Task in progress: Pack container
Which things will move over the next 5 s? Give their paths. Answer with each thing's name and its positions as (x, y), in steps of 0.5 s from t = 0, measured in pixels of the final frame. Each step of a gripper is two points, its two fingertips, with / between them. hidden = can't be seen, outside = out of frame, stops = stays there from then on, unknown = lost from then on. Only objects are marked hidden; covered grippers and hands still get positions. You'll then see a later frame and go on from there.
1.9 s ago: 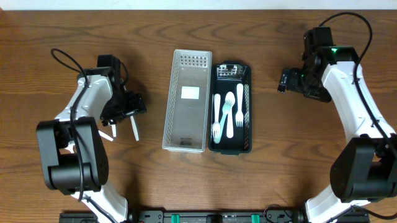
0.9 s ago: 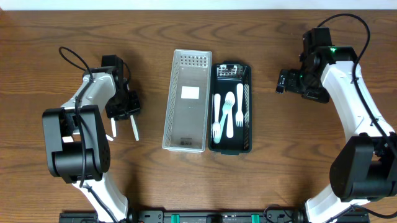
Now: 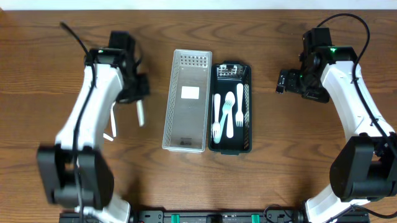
white plastic spoon: (138, 103) (183, 104) (185, 116) (190, 119) stops
white plastic spoon: (112, 113) (112, 113) (112, 113) (112, 113) (112, 113) (112, 113) (112, 113) (114, 112) (117, 112) (120, 112) (132, 109)
robot's left gripper: (138, 98)/(139, 98) (184, 98)/(185, 98) (173, 99)/(192, 103) (90, 83)/(121, 76) (100, 104)/(127, 97) (104, 109)/(130, 102) (106, 116)/(132, 110) (113, 115)/(127, 112) (116, 114)/(123, 113) (119, 114)/(120, 113) (126, 109)/(127, 109)

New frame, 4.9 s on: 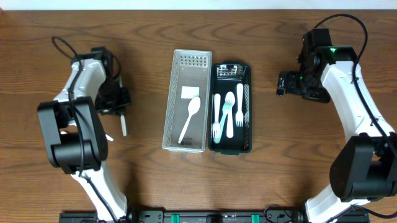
white plastic spoon: (122, 112) (174, 98) (180, 104) (183, 107) stops
white plastic spoon: (91, 127) (91, 127) (91, 127) (91, 127) (91, 127) (91, 127) (92, 126) (94, 123) (93, 121) (127, 117) (184, 111)
robot's left gripper: (122, 115)/(123, 115) (175, 95)/(175, 95) (181, 103)/(194, 105) (134, 79)/(153, 78) (56, 114)/(77, 95) (79, 129)/(97, 113) (86, 130)/(102, 114) (93, 125)/(98, 120) (95, 123)/(95, 123) (118, 100)/(118, 99) (183, 105)/(184, 105)

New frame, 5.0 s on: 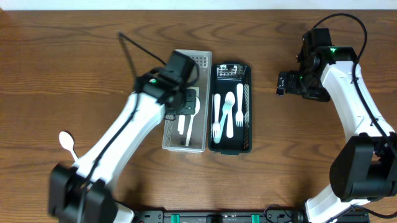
white plastic spoon: (184, 111) (178, 121) stops
white plastic spoon: (73, 153) (73, 153) (73, 153) (73, 153) (73, 153) (73, 153) (74, 152) (78, 149) (89, 142) (138, 114) (165, 106)
robot's left gripper: (183, 105)/(184, 105) (174, 110)/(186, 112) (66, 104)/(88, 91) (53, 152)/(70, 131) (68, 160)/(85, 140) (67, 157)/(85, 139) (72, 152)/(83, 141) (76, 148)/(80, 145) (82, 146)/(82, 146) (118, 96)/(119, 95) (185, 105)/(186, 105)

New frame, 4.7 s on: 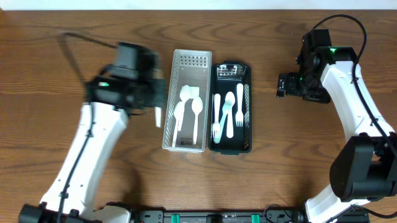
white plastic spoon: (158, 103) (169, 108) (180, 114) (189, 118) stops
robot's left gripper: (158, 92)/(158, 92) (186, 112)/(187, 112) (167, 95)/(195, 104) (101, 61)/(135, 58) (93, 70)/(127, 67) (88, 115)/(125, 110) (87, 130)/(124, 126) (94, 153)/(129, 149) (95, 158)/(130, 155) stops
robot's right gripper: (281, 94)/(311, 99) (281, 94)/(311, 99) (280, 85)/(310, 90) (271, 39)/(301, 41) (276, 44)/(310, 44) (272, 106)/(308, 105) (284, 142)/(318, 143) (285, 152)/(319, 152) (302, 139)/(338, 142) (286, 123)/(323, 118) (281, 127)/(316, 122)

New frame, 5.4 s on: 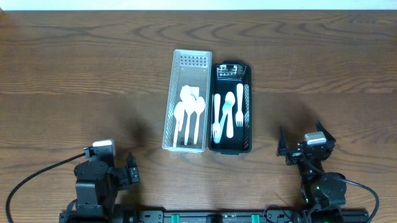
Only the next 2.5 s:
robot's left gripper: (95, 158)/(130, 155) (95, 158)/(130, 155) (102, 140)/(136, 138) (108, 123)/(142, 125) (110, 125)/(143, 127) (110, 125)/(143, 127)

